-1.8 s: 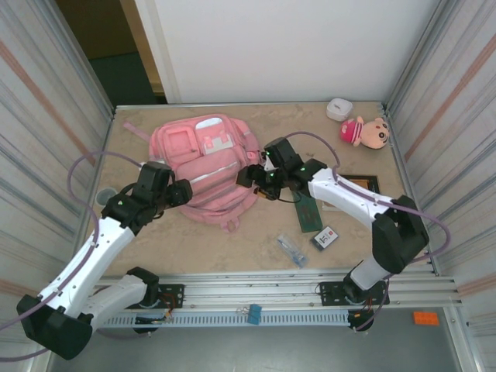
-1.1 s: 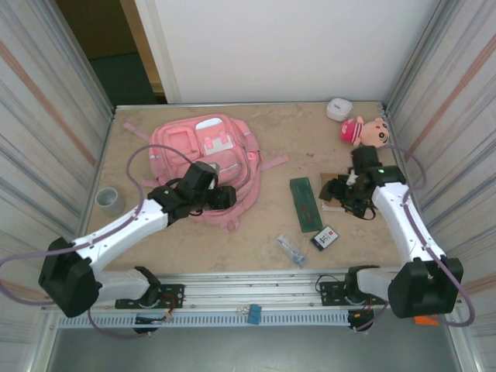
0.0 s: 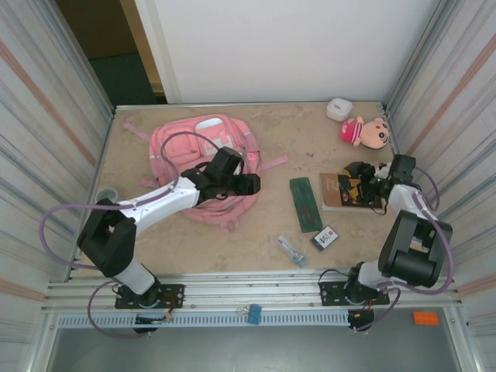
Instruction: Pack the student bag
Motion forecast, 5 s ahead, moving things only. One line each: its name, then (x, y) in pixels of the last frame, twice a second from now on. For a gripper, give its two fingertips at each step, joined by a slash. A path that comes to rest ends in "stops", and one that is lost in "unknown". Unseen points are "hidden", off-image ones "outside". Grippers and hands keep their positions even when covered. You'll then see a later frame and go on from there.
black and brown book: (350, 192) (349, 190) (348, 191) (347, 187) (338, 180) (318, 173) (307, 170) (309, 170) (311, 171) stops
dark green pencil case: (305, 205) (305, 205) (305, 205) (305, 205) (304, 205) (298, 206) (291, 207) stops
robot's left gripper: (240, 184)/(257, 183) (241, 184)/(258, 183) (240, 188)/(257, 187) (240, 188)/(257, 187) (240, 180)/(258, 179) (242, 180)/(259, 180) (262, 159)/(278, 163) (269, 158)/(282, 160) (276, 161)/(288, 163) (285, 172)/(296, 175) (282, 167)/(294, 168)
robot's right gripper: (345, 170)/(350, 187) (330, 180)/(336, 195) (344, 197)/(351, 216) (363, 189)/(367, 207) (360, 185)/(364, 191) (332, 178)/(337, 181) (329, 173)/(339, 182) (312, 178)/(321, 189) (311, 180)/(319, 191) (321, 175)/(330, 185) (316, 184)/(326, 192)

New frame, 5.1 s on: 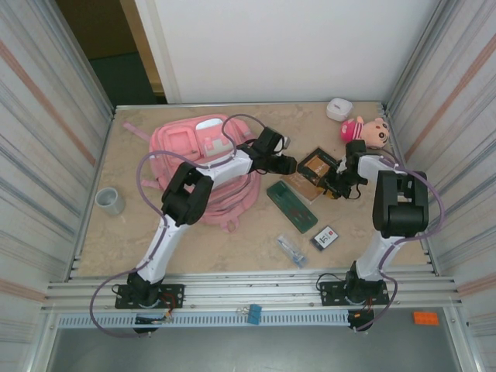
black and brown book: (312, 174) (312, 174) (313, 174) (313, 172) (308, 157) (289, 144) (280, 137) (285, 135) (289, 140) (293, 148) (287, 187)
robot's left gripper: (284, 165)/(295, 166) (286, 168)/(297, 169) (291, 168)/(301, 167) (296, 172)/(299, 172) (295, 157)/(298, 158) (265, 155)/(268, 156) (256, 155)/(258, 156) (261, 151)/(263, 152) (262, 153)/(263, 154) (260, 159)/(263, 160) (231, 166)/(249, 184)
robot's right gripper: (319, 188)/(324, 192) (320, 190)/(323, 193) (320, 190)/(323, 193) (318, 191)/(320, 193) (325, 163)/(337, 173) (323, 146)/(338, 152) (291, 160)/(298, 161) (279, 158)/(283, 161) (286, 159)/(286, 157) (294, 155)/(294, 156) (297, 193)/(299, 191)

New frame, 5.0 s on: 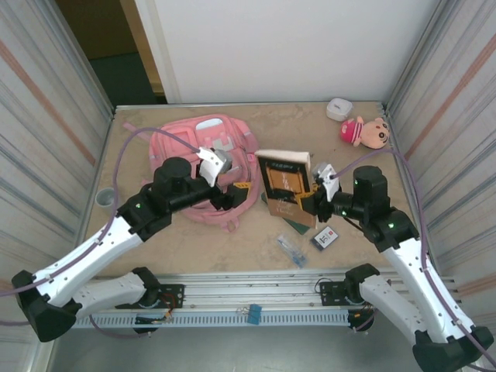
pink backpack: (205, 169) (205, 169) (205, 169) (205, 169) (205, 169) (205, 169) (203, 168) (202, 174) (203, 180) stops
black and brown book: (287, 187) (279, 210) (275, 199) (272, 189) (272, 179) (286, 171) (288, 173) (283, 175) (283, 182) (274, 193) (234, 190)
robot's left gripper: (231, 166)/(249, 183) (244, 188)/(251, 220) (253, 208)/(254, 211) (240, 196)/(241, 200) (241, 187)/(243, 195) (200, 173)/(221, 192) (203, 177)/(217, 191) (208, 174)/(209, 175) (204, 171)/(205, 171) (203, 167)/(204, 168) (207, 164)/(209, 164)
robot's right gripper: (297, 193)/(299, 190) (295, 216)/(295, 212) (285, 213)/(287, 199) (290, 196)/(302, 178) (290, 188)/(290, 187) (304, 179)/(306, 178) (304, 184)/(306, 183) (297, 190)/(299, 189) (291, 185)/(293, 186) (285, 198)/(287, 200) (245, 191)/(247, 193)

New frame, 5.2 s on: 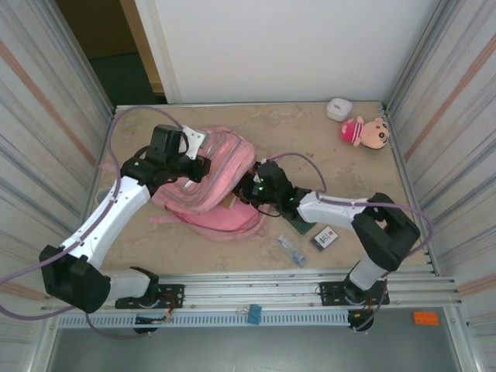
pink backpack: (205, 183) (208, 182) (208, 181) (208, 181) (209, 181) (210, 181) (212, 181) (209, 181) (208, 177) (207, 173) (206, 168)
robot's left gripper: (208, 162)/(209, 163) (211, 160)/(212, 161) (210, 158)/(211, 159) (209, 160)/(211, 160) (218, 176)/(219, 177) (189, 171)/(208, 176) (169, 196)/(188, 192) (162, 205)/(181, 198) (161, 208)/(179, 199) (160, 212)/(177, 202) (171, 217)/(182, 209)
robot's right gripper: (228, 184)/(229, 186) (210, 176)/(212, 178) (213, 177)/(224, 188) (235, 182)/(250, 196) (261, 179)/(279, 185) (238, 202)/(253, 182) (237, 241)/(236, 215) (228, 221)/(228, 217) (228, 201)/(228, 201) (234, 192)/(234, 191) (234, 182)/(234, 182)

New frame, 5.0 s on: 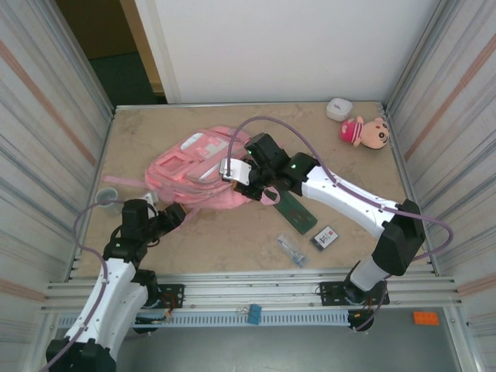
pink backpack: (206, 168) (206, 167) (207, 165) (209, 161) (211, 158) (211, 158) (211, 158) (212, 158) (214, 161) (217, 164) (227, 167)
robot's left gripper: (171, 217)/(182, 209) (177, 212)/(184, 208) (189, 204)/(189, 204) (197, 202)/(198, 202) (181, 206)/(194, 204) (183, 198)/(195, 198) (190, 195)/(191, 196) (203, 198)/(204, 198) (225, 197)/(225, 197) (213, 186)/(226, 203) (204, 176)/(218, 198)
robot's right gripper: (233, 182)/(234, 182) (232, 175)/(232, 175) (233, 172)/(233, 172) (235, 167)/(236, 167) (239, 163)/(239, 162) (238, 162)/(238, 162) (239, 161)/(239, 161) (240, 159)/(240, 159) (238, 167)/(239, 167) (242, 172)/(243, 171) (247, 180)/(247, 179)

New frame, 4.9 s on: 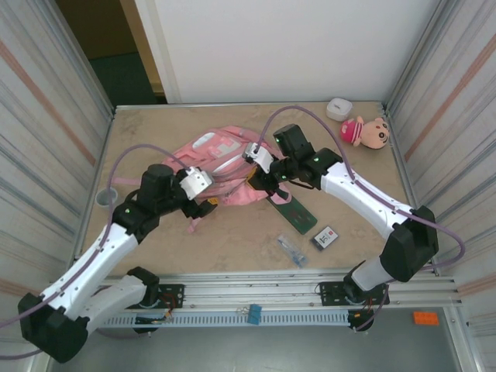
pink backpack: (225, 167) (235, 167) (236, 174) (237, 175) (234, 175) (231, 176) (225, 180) (219, 186) (217, 188) (215, 191) (213, 193)
robot's left gripper: (201, 176)/(216, 197) (223, 190)/(223, 191) (229, 199)/(229, 199) (234, 199)/(235, 199) (235, 197)/(235, 198) (229, 197)/(230, 197) (213, 196)/(220, 212) (233, 217)/(234, 224) (224, 217)/(224, 217) (224, 215)/(228, 236) (232, 224)/(232, 225)
robot's right gripper: (246, 179)/(246, 179) (252, 179)/(255, 171) (249, 198)/(261, 191) (240, 203)/(254, 200) (247, 195)/(252, 194) (261, 192)/(262, 192) (254, 215)/(254, 215) (242, 227)/(243, 227) (262, 209)/(263, 209) (247, 226)/(247, 226) (257, 215)/(258, 215)

